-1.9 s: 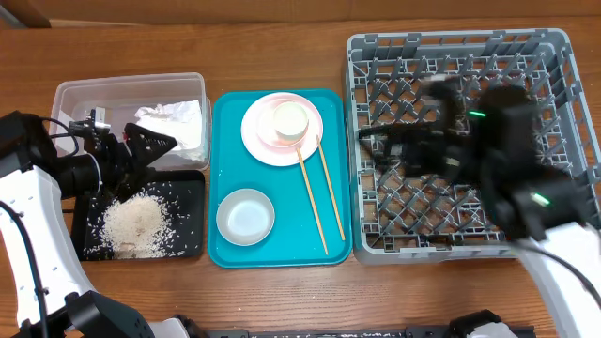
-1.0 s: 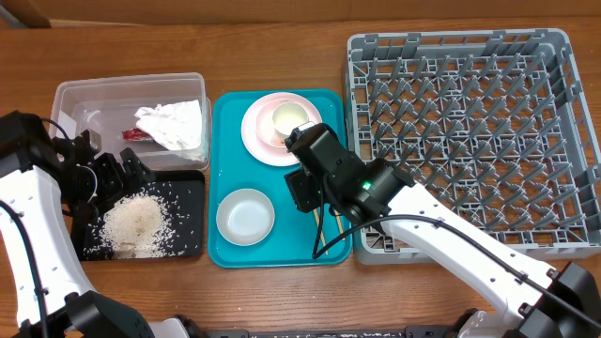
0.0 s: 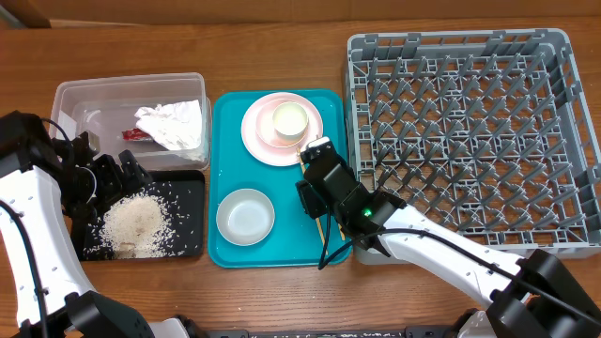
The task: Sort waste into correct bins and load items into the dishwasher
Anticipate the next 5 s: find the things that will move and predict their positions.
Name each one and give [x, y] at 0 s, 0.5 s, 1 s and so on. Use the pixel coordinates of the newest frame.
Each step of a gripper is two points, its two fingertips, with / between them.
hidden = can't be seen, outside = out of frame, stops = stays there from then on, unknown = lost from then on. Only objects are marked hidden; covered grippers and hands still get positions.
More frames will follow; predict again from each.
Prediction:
wooden chopstick: [313, 201] [313, 201] [313, 201] [315, 202] [315, 188] [372, 152] [398, 143] [404, 153] [408, 160] hidden [408, 160]
robot's right gripper: [300, 185]/[327, 173] [304, 185]/[325, 175] [305, 202]/[323, 193] [312, 201]/[316, 199] [312, 186]/[313, 186] [367, 145]/[368, 144] [417, 139]/[417, 139] [415, 151]/[431, 147] [381, 138]/[397, 131] [318, 170]/[332, 159] [315, 186]/[329, 175]

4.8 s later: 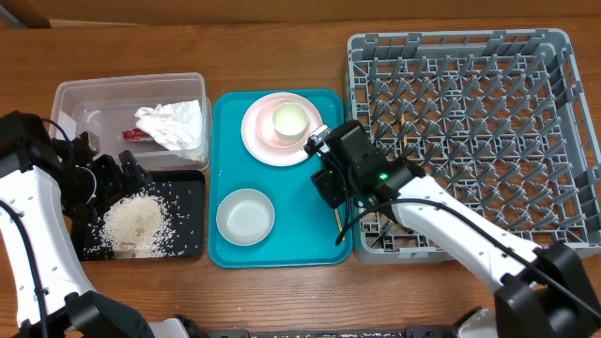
robot's right gripper: [315, 183]/[329, 172] [311, 187]/[325, 177] [313, 176]/[328, 168] [317, 173]/[333, 166] [318, 171]/[334, 165] [317, 172]/[333, 167] [316, 173]/[332, 168] [320, 172]/[328, 170] [319, 167]/[322, 165] [321, 170]/[324, 168] [324, 182]/[327, 180]

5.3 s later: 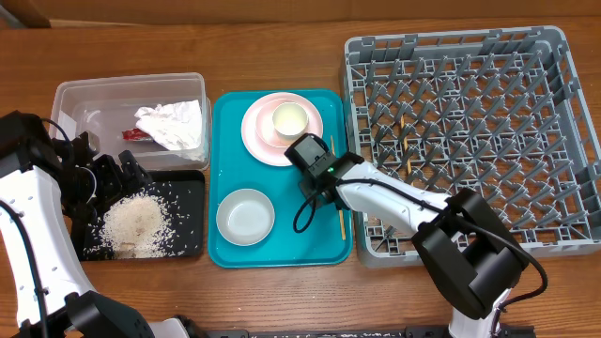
wooden chopstick: [338, 188] [337, 188] [334, 188] [326, 190] [321, 186] [322, 175] [348, 144] [413, 122] [422, 137] [422, 147] [422, 150]
small white cup: [290, 120] [290, 120] [290, 120] [290, 120] [285, 119] [275, 118] stops
pink plate: [282, 129] [282, 129] [282, 129] [282, 129] [278, 128] [270, 127] stops
small pink bowl: [283, 124] [283, 124] [283, 124] [283, 124] [279, 123] [271, 122] stops
robot's right gripper: [322, 185]/[326, 183] [321, 183]/[334, 177] [323, 193]/[341, 187] [314, 206]/[333, 201] [321, 204]/[325, 204] [327, 202]/[327, 202] [356, 143]/[356, 143] [423, 131]/[423, 131] [419, 147]/[428, 147] [394, 149]/[407, 149] [354, 158]/[367, 157]

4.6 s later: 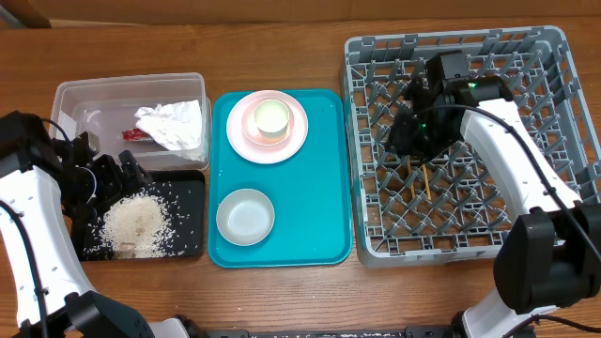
small white cup: [271, 117] [271, 117] [271, 117] [271, 117] hidden hidden hidden hidden [355, 32] [356, 59] [355, 71]
robot's right gripper: [385, 149]/[398, 150] [342, 158]/[354, 156] [296, 153]/[314, 144] [268, 90]/[286, 78] [261, 126]/[271, 116] [264, 133]/[272, 125] [267, 127]/[267, 126] [266, 88]/[267, 88] [370, 30]/[371, 30] [368, 53]/[368, 53] [366, 67]/[366, 67]

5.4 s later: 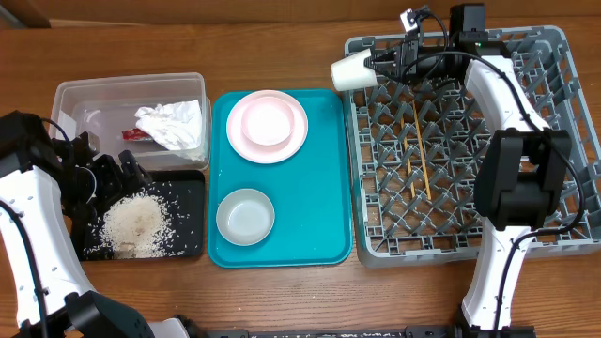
small white cup: [354, 71] [351, 74] [348, 77] [354, 75] [369, 64] [374, 62] [366, 66] [358, 70] [363, 78] [369, 86] [369, 92]
robot's right gripper: [366, 65]/[366, 65] [363, 67]/[363, 67] [361, 71]/[361, 71] [366, 75]/[366, 75] [380, 74]/[381, 74] [378, 72]/[378, 72] [370, 70]/[371, 70] [367, 83]/[367, 83] [379, 92]/[380, 92] [391, 98]/[393, 100] [404, 91]/[409, 93]

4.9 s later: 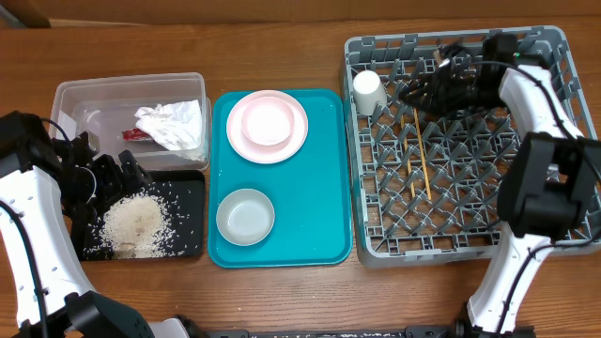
robot's right gripper: [400, 98]/[404, 101] [365, 102]/[376, 99] [359, 149]/[369, 146] [352, 157]/[361, 155] [355, 157]/[361, 156] [358, 157]/[360, 157] [354, 157]/[361, 156] [355, 158]/[360, 158] [354, 158]/[361, 157] [324, 125]/[369, 119] [283, 118]/[295, 115]

